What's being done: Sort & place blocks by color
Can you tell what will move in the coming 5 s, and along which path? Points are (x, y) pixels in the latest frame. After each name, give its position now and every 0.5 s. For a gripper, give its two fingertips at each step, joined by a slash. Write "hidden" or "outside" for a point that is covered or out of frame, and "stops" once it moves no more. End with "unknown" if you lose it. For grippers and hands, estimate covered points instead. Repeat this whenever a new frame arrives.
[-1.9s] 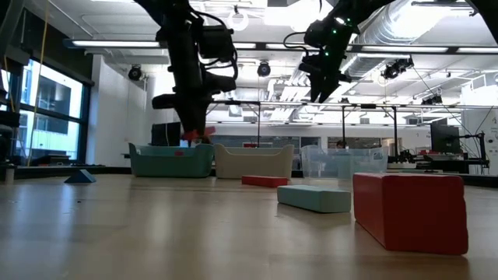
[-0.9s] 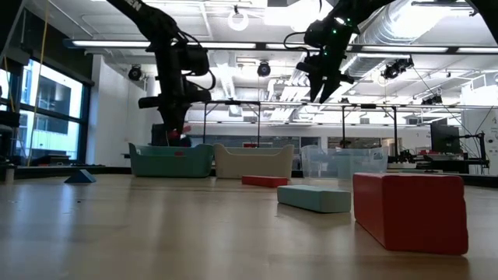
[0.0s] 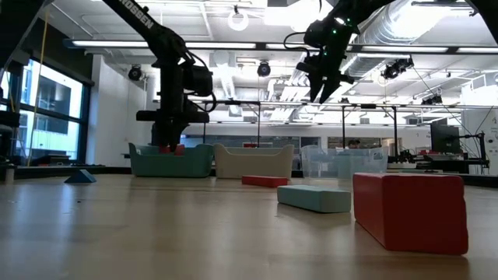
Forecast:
robot's left gripper: (171, 151)/(171, 151) (169, 151)/(173, 152) (170, 149)/(174, 149) (174, 135)/(178, 135) stops
robot's right gripper: (312, 102)/(319, 104) (310, 102)/(318, 104) (311, 98)/(319, 101) (324, 90)/(329, 92) (365, 112)/(366, 113) (393, 120)/(394, 122) (416, 122)/(417, 126) (400, 131)/(402, 136) (410, 160)/(407, 162) (411, 183)/(408, 180) (411, 185)/(410, 183)

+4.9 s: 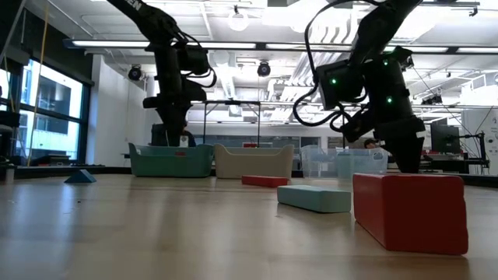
small light teal block: hidden (366, 155) (309, 110) (317, 108) (330, 125) (344, 143) (353, 155) (354, 159) stops
robot's left gripper: (176, 134)/(179, 134) (176, 134)/(179, 134) (176, 134)/(179, 134) (176, 134)/(180, 134) (184, 132)/(188, 132) (187, 131)/(190, 131) (187, 131)/(190, 131) (187, 131)/(190, 131) (186, 131)/(191, 131) (186, 131)/(194, 130) (201, 129)/(207, 127)
robot's right gripper: (411, 185)/(410, 183) (364, 160)/(367, 161) (305, 113)/(308, 114) (312, 109)/(316, 109) (335, 134)/(340, 134) (349, 151)/(353, 151) (354, 158)/(358, 157) (353, 158)/(359, 157) (353, 156)/(360, 155) (342, 139)/(349, 139) (325, 114)/(334, 114)

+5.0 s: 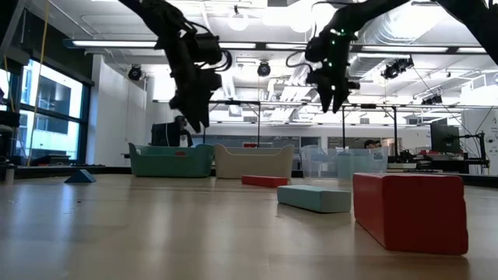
flat red rectangular block: (265, 181) (265, 181) (265, 181) (265, 181) (265, 181) (265, 181) (265, 181) (263, 181) (263, 174) (258, 140) (236, 121)
robot's left gripper: (201, 129)/(207, 127) (234, 116)/(234, 116) (262, 86)/(261, 87) (273, 96)/(269, 96) (271, 135)/(260, 138) (262, 167)/(249, 170) (260, 185)/(248, 189) (254, 189)/(250, 190) (251, 181)/(251, 181) (253, 144)/(253, 144) (233, 120)/(233, 120)
robot's right gripper: (325, 114)/(334, 114) (317, 103)/(326, 105) (310, 101)/(320, 104) (303, 99)/(313, 101) (298, 96)/(308, 99) (297, 96)/(307, 99) (297, 96)/(307, 99) (297, 96)/(307, 99) (297, 96)/(307, 99) (300, 97)/(309, 99) (305, 97)/(313, 99)

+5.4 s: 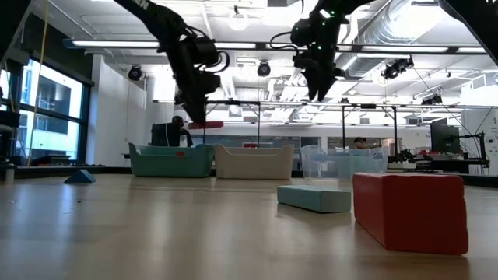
flat red rectangular block: (205, 125) (195, 132) (192, 137) (192, 140) (188, 145) (187, 149) hidden hidden hidden hidden hidden
robot's left gripper: (204, 125)/(204, 125) (194, 131)/(194, 131) (191, 140)/(191, 140) (193, 141)/(193, 141) (194, 144)/(194, 144) (195, 152)/(196, 152) (193, 152)/(199, 152) (194, 146)/(202, 144) (198, 121)/(205, 119) (197, 110)/(202, 108) (198, 110)/(203, 108)
robot's right gripper: (312, 100)/(319, 101) (310, 100)/(318, 101) (307, 99)/(314, 101) (307, 99)/(314, 101) (307, 99)/(314, 101) (307, 99)/(314, 101) (307, 99)/(314, 101) (308, 98)/(315, 101) (311, 87)/(318, 94) (302, 70)/(309, 80) (307, 46)/(315, 59)

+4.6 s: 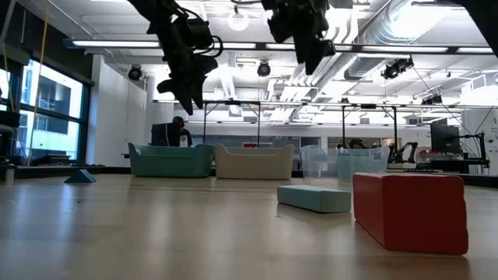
robot's left gripper: (195, 111)/(200, 109) (200, 109)/(204, 107) (202, 109)/(206, 107) (202, 109)/(206, 107) (204, 108)/(208, 106) (209, 106)/(213, 103) stops
robot's right gripper: (302, 64)/(309, 75) (309, 41)/(317, 55) (385, 18)/(379, 44) outside outside outside outside outside outside outside outside

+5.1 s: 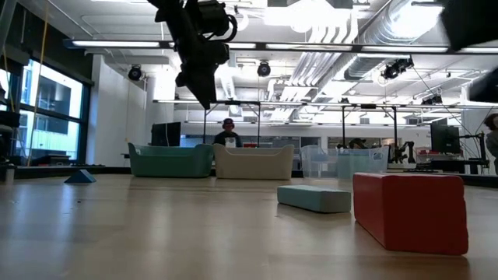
dark blue triangular block: (493, 89) (395, 126) (304, 118) (274, 106) (261, 85) (259, 89) (257, 121) (256, 145) hidden hidden hidden
robot's left gripper: (210, 105)/(214, 103) (210, 105)/(214, 103) (210, 105)/(213, 103) (210, 105)/(213, 103) (205, 107)/(210, 105) (202, 109)/(207, 107) stops
robot's right gripper: outside (408, 131)/(405, 135) (310, 121)/(315, 125) (270, 114)/(275, 118) (262, 93)/(266, 95) (260, 87)/(263, 88) (258, 123)/(262, 124) (258, 151)/(261, 151) (259, 158)/(263, 158) (258, 157)/(265, 158) (262, 117)/(269, 121)

